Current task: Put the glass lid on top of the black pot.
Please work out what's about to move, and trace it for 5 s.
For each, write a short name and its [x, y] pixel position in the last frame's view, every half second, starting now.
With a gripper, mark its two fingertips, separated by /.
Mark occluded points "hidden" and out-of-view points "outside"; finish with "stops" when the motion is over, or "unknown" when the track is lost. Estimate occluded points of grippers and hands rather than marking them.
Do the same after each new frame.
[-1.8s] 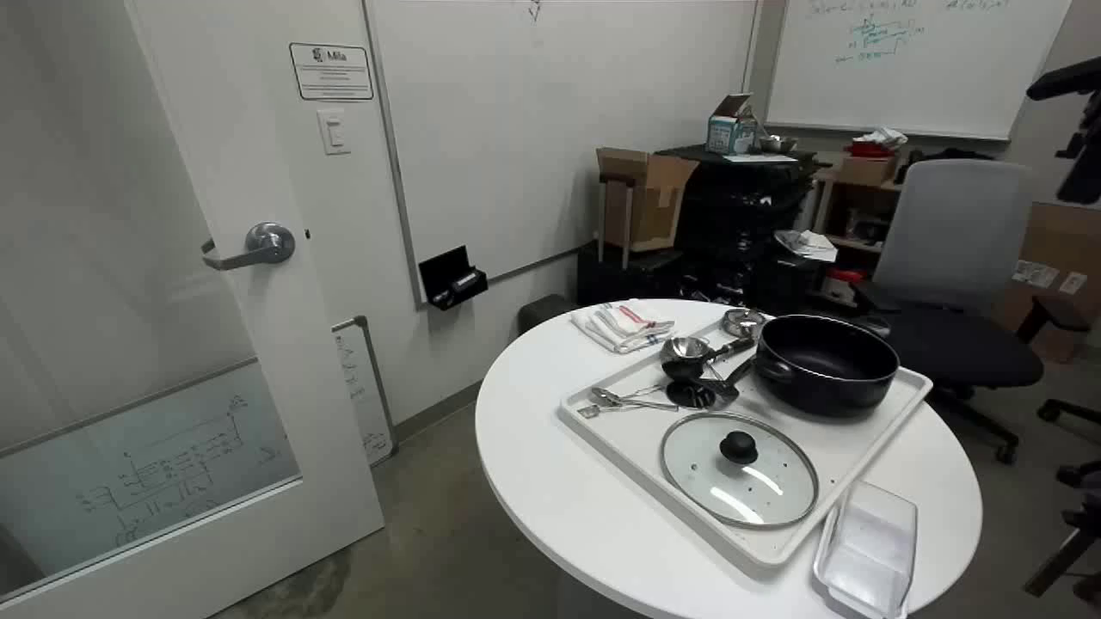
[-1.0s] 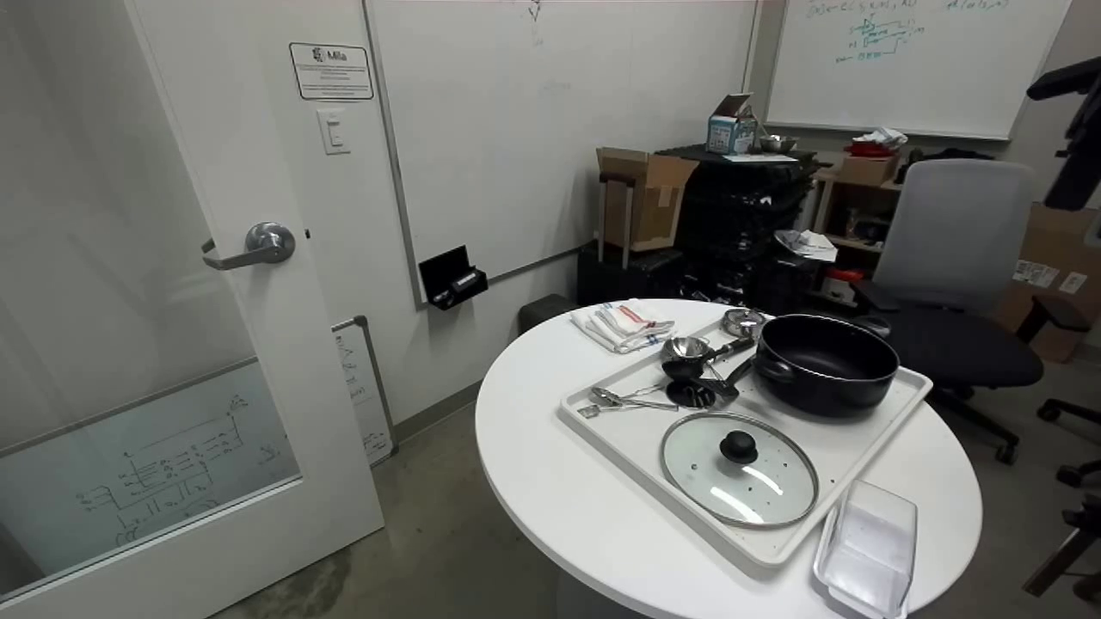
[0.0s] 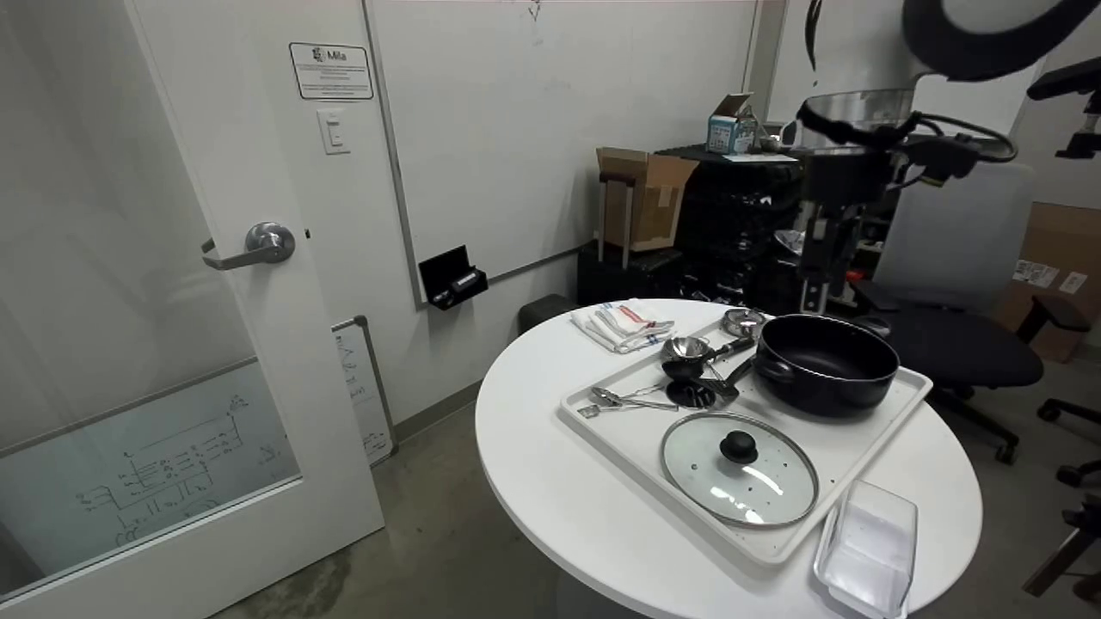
glass lid with black knob: [740, 469] [740, 469] [740, 469] [740, 469] [740, 469] [740, 469] [740, 469] [734, 465] [724, 450] [731, 414] [758, 371]
gripper: [833, 294]/[813, 314] [776, 329]/[748, 348] [751, 360]/[719, 378] [755, 392]/[723, 412] [756, 414]/[725, 436] [756, 430]/[726, 453] [747, 439]/[727, 454] [742, 440]/[726, 453] [726, 422]/[712, 436] [736, 389]/[722, 402] [766, 336]/[750, 345]

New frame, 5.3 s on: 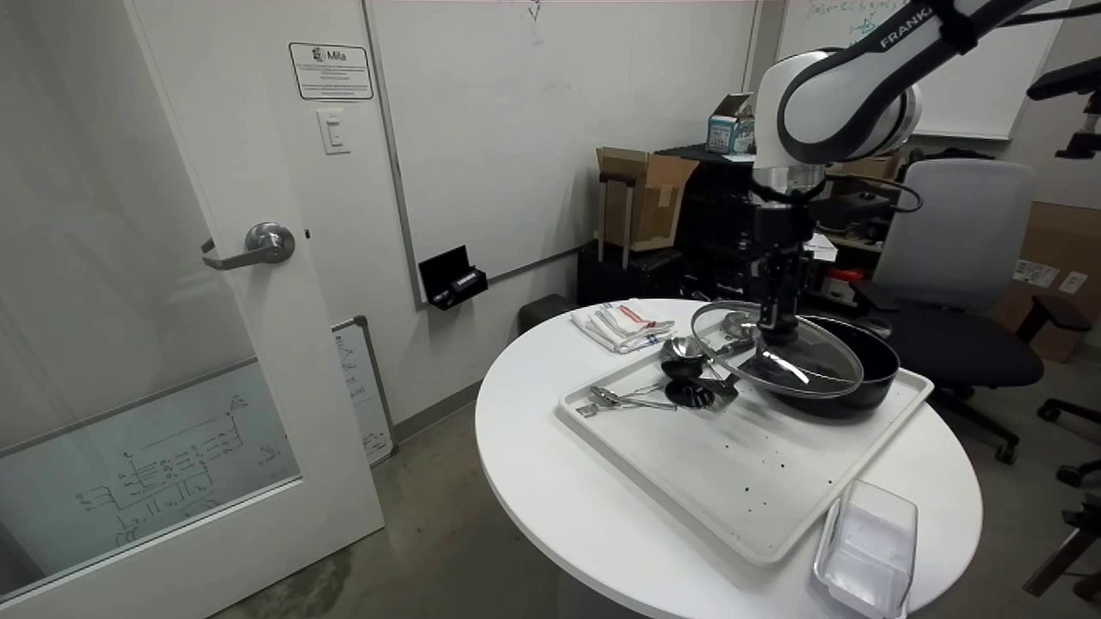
glass lid with black knob: [776, 349] [797, 332] [816, 319] [829, 318] [837, 323] [838, 329] [834, 334] [830, 341] stops
gripper: [783, 322]/[766, 329] [809, 306]/[788, 308] [828, 298]/[804, 298] [841, 298]/[815, 297] [849, 306]/[822, 303] [853, 311]/[825, 308] [847, 318]/[820, 313] [842, 327]/[816, 322] stops

